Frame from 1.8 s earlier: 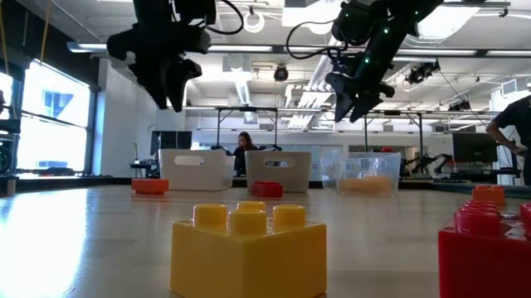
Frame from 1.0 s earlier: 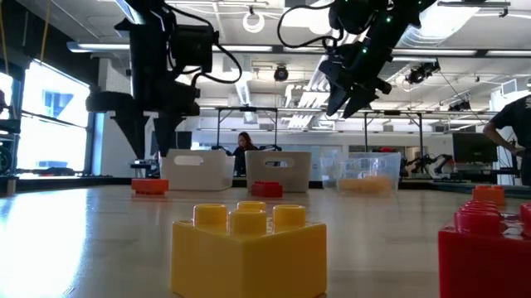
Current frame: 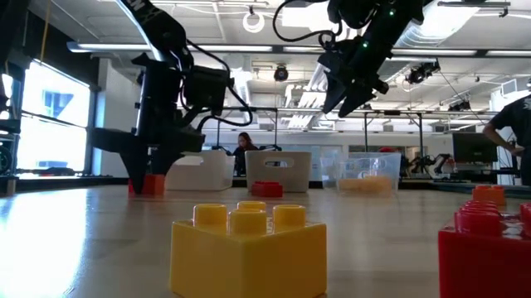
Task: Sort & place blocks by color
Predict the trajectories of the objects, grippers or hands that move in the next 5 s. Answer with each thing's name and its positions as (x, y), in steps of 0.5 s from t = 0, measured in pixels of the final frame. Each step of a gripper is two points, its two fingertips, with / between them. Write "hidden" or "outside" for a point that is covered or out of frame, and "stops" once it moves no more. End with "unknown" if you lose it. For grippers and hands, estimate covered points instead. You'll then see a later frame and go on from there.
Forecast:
orange brick: (147, 185) (166, 163) (185, 141) (199, 129) (193, 153) hidden hidden hidden hidden hidden hidden
robot's left gripper: (154, 191)/(140, 194) (164, 173)/(159, 175) (191, 130)/(188, 132) (206, 128)/(205, 131) (201, 155)/(201, 157) (201, 161)/(201, 165) (201, 149)/(203, 156) (218, 132)/(219, 139) (223, 121)/(224, 125) (221, 121)/(221, 124) (217, 122)/(217, 125)
robot's right gripper: (324, 113)/(338, 117) (320, 103)/(333, 110) (356, 98)/(363, 112) (422, 107)/(426, 119) (493, 98)/(499, 114) outside (507, 110)/(504, 113) (478, 125)/(473, 122) (470, 128)/(444, 125) (486, 154)/(446, 151) (504, 173)/(460, 170)

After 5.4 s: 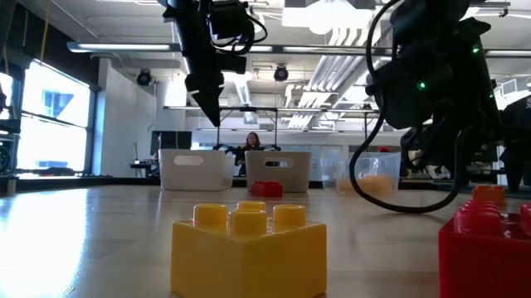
orange brick: (489, 196) (493, 197) (473, 181) (413, 127) (361, 63) (331, 26) (324, 20) (317, 14) (311, 16) (288, 51) (247, 91)
robot's left gripper: (217, 122)/(217, 125) (217, 122)/(217, 125) (218, 122)/(217, 125) (219, 122)/(217, 125) (242, 116)/(239, 117) (285, 85)/(282, 82) (310, 53)/(308, 48) (322, 34)/(321, 26) (321, 34)/(320, 30) (291, 77)/(290, 77) (241, 105)/(242, 107)
robot's right gripper: (517, 192)/(470, 186) (507, 206)/(476, 201) (488, 195)/(471, 189) (404, 129)/(398, 125) (351, 51)/(351, 53) (322, 14)/(322, 19) (316, 7)/(317, 11) outside outside/(309, 2) outside/(309, 8) (312, 5)/(314, 18)

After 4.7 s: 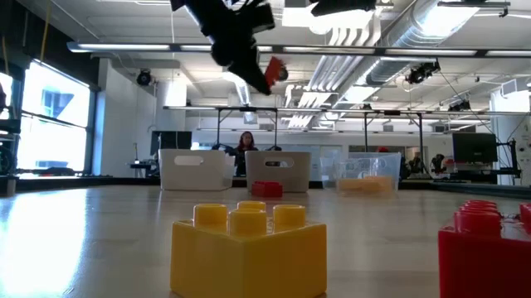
orange brick: (274, 73) (230, 103) (219, 118) (209, 134) (205, 151) hidden hidden hidden hidden hidden hidden
red brick: (493, 253) (493, 253) (493, 253) (493, 253) (493, 253) (493, 253) (493, 253) (493, 253) (457, 250) (447, 249) (412, 238)
robot's left gripper: (270, 93)/(269, 94) (223, 114)/(224, 116) (200, 123)/(203, 124) (196, 140)/(199, 141) (188, 159)/(191, 162) (187, 149)/(192, 151) (198, 98)/(204, 95) (197, 53)/(202, 40) (193, 42)/(197, 26) stops
robot's right gripper: (309, 1)/(312, 14) (313, 3)/(315, 19) outside/(322, 17) outside/(341, 28) (428, 26)/(375, 69) (480, 2)/(399, 59) outside/(412, 31) outside/(432, 146) outside/(457, 270) outside/(440, 269) (476, 267)/(407, 256)

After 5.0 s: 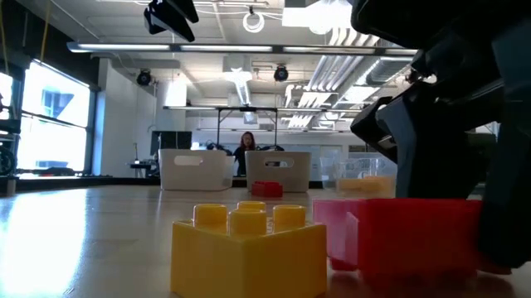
red brick: (412, 238) (382, 222) (346, 190) (310, 157) (275, 125) (283, 136) (284, 147) (279, 166) stops
robot's left gripper: (193, 41)/(196, 25) (190, 43)/(191, 28) (191, 42)/(187, 30) (193, 42)/(186, 33) (188, 45)/(182, 35) (186, 46)/(179, 37) (180, 49)/(174, 39) (161, 54)/(152, 40) (130, 35)/(108, 14) outside outside
robot's right gripper: (476, 267)/(407, 256) (414, 246)/(384, 242) (289, 131)/(292, 135) (260, 117)/(268, 118) (273, 130)/(281, 130) (280, 139)/(288, 141) (282, 147)/(290, 149) (271, 134)/(284, 139) (273, 117)/(285, 121) (274, 115)/(288, 121) (268, 105)/(284, 114)

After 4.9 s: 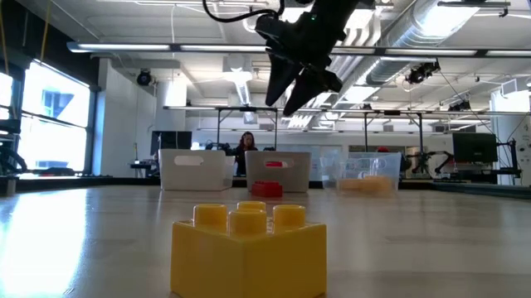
long yellow brick: hidden hidden hidden hidden hidden hidden hidden hidden (98, 143) (140, 119) (209, 79)
robot's left gripper: outside outside outside outside outside outside outside outside (39, 181)/(10, 196) (140, 138)/(128, 149) (199, 119)/(192, 128)
robot's right gripper: (269, 106)/(285, 115) (267, 100)/(283, 110) (268, 94)/(284, 107) (268, 93)/(284, 105) (269, 93)/(285, 106) (269, 92)/(285, 106) (269, 92)/(285, 106) (270, 75)/(285, 93) (248, 2)/(262, 40) (252, 2)/(258, 33) outside

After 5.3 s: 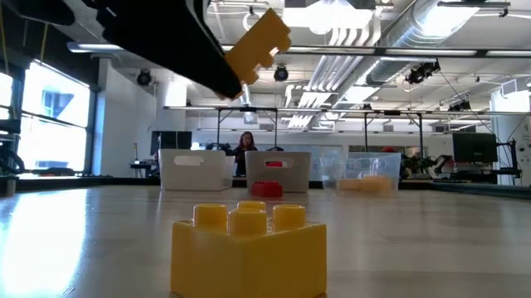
long yellow brick: (250, 55) (288, 24) (309, 7) (320, 11) (335, 32) (351, 71) (333, 102) (334, 119) (349, 138) (357, 160) (363, 181)
robot's left gripper: (239, 101)/(236, 107) (274, 72)/(277, 72) (302, 41)/(309, 36) (311, 54)/(320, 48) (315, 73)/(332, 57) (276, 94)/(287, 90) (215, 79)/(217, 86) (187, 84)/(189, 98) (186, 84)/(189, 99) (184, 88)/(186, 103) (184, 88)/(186, 103)
robot's right gripper: outside outside outside/(301, 14) (318, 1)/(311, 16) (332, 24)/(327, 37) (347, 77)/(349, 79) (323, 102)/(329, 100) (328, 120)/(335, 116) (346, 141)/(352, 137) (348, 148)/(357, 147) (348, 146)/(360, 145)

